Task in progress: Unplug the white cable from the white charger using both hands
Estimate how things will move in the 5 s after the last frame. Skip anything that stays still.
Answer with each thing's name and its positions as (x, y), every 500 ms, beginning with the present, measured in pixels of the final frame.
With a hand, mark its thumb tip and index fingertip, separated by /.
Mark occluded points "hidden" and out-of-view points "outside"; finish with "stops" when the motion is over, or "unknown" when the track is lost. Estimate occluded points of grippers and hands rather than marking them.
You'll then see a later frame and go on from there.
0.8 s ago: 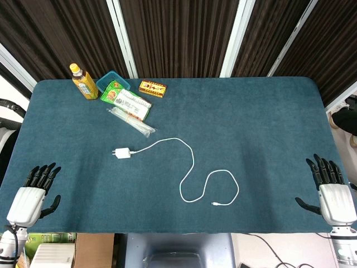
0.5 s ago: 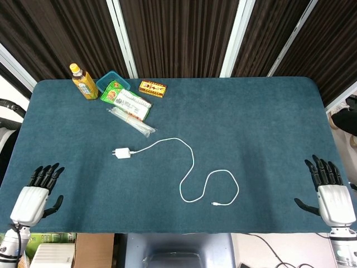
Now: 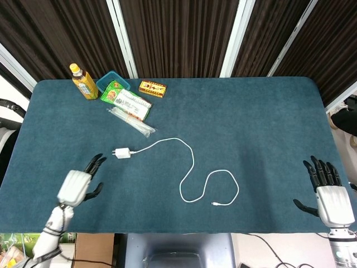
white charger: (122, 153) (122, 153) (122, 153) (124, 154) (132, 160) (141, 174) (145, 180) stops
white cable: (191, 172) (191, 172) (191, 172) (191, 172) (193, 172) (196, 176) (198, 178) stops
left robot hand: (102, 183)/(106, 159) (122, 165)/(124, 145) (124, 161)/(125, 145) (126, 159)/(127, 145) (134, 165)/(134, 151) (143, 180)/(144, 166) (146, 185)/(148, 171) stops
right robot hand: (294, 200)/(304, 161) (296, 199)/(307, 160) (297, 199)/(309, 160) (296, 199)/(308, 160) (276, 195)/(282, 158) (221, 183)/(218, 155) (173, 179)/(170, 163) (160, 183)/(159, 170) (156, 183)/(156, 173) (155, 183)/(154, 175) (153, 183)/(153, 175)

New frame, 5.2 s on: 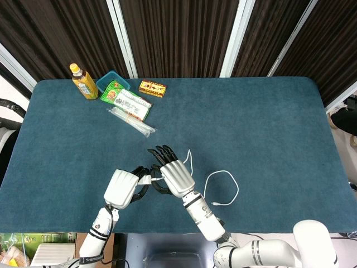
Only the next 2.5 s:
white charger: (143, 180) (145, 178) (138, 172) (127, 167) stops
white cable: (199, 179) (200, 178) (205, 178) (213, 178) stops
left robot hand: (147, 186)/(149, 172) (146, 184)/(148, 170) (138, 178)/(140, 164) (127, 172)/(129, 159) (124, 173)/(128, 158) (113, 176)/(118, 157)
right robot hand: (153, 183)/(152, 175) (156, 179)/(156, 173) (170, 174)/(171, 168) (193, 168)/(194, 162) (197, 170)/(197, 158) (219, 181)/(215, 151)

